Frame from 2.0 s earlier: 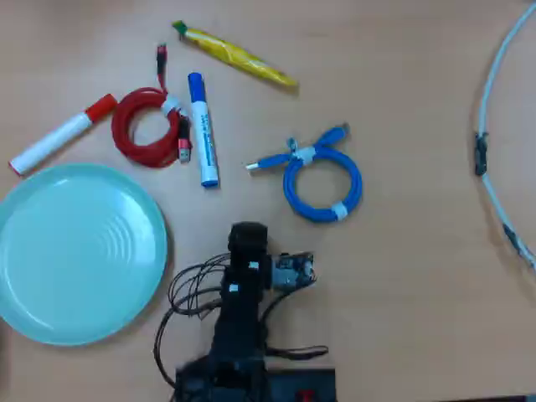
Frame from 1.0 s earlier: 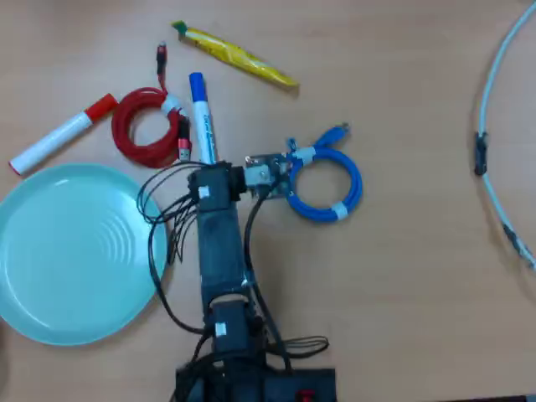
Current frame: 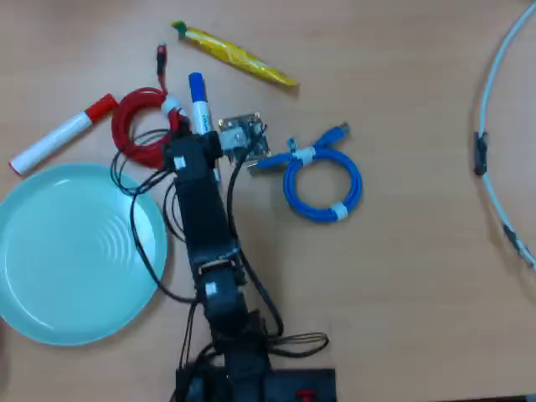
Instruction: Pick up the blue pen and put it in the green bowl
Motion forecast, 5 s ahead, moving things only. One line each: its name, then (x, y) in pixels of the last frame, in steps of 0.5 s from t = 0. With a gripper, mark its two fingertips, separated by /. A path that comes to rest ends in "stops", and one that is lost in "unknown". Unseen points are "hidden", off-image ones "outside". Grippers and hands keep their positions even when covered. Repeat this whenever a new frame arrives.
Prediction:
blue-capped white marker: (204, 129) (207, 129) (205, 129) (204, 129) (206, 129) (205, 129) (204, 129) (206, 129) (211, 127) stops
gripper: (197, 152)/(197, 152) (190, 156)/(197, 155) (162, 158)/(198, 156) (166, 152)/(203, 153) (183, 146)/(218, 147) (183, 149)/(218, 150) (184, 151)/(218, 152) (187, 156)/(219, 157) (200, 158)/(213, 159) (208, 159)/(212, 159) (202, 160)/(206, 161)

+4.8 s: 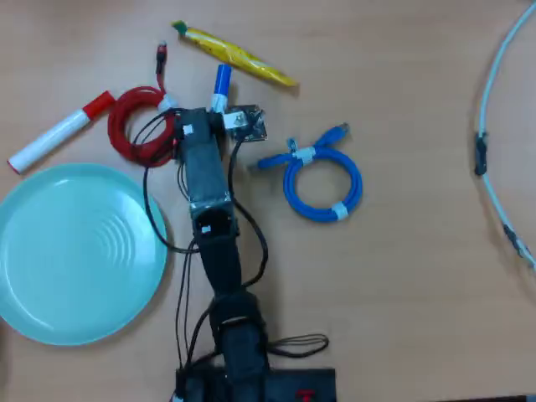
blue-capped white marker: (214, 121) (212, 127) (183, 135) (146, 159) (102, 199) (78, 224) (69, 241) (81, 243) stops
gripper: (206, 159)/(210, 160) (198, 154)/(203, 155) (171, 145)/(176, 148) (108, 176)/(112, 180) (68, 213)/(72, 216) (41, 241)/(47, 245) (37, 256)/(43, 260) (50, 258)/(66, 271) (50, 250)/(78, 274) (51, 236)/(76, 261) (132, 206)/(142, 217)

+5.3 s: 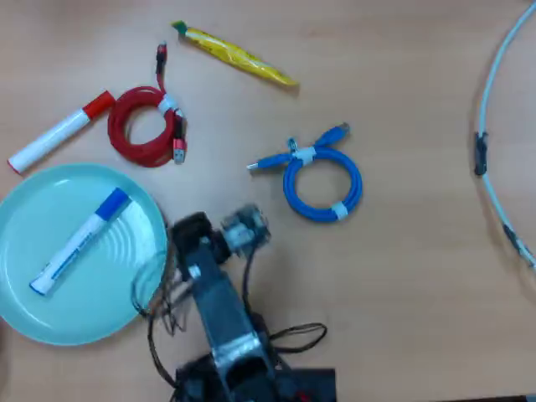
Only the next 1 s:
gripper: (189, 219)/(195, 231) (235, 225)/(236, 236) (243, 246)/(243, 256)

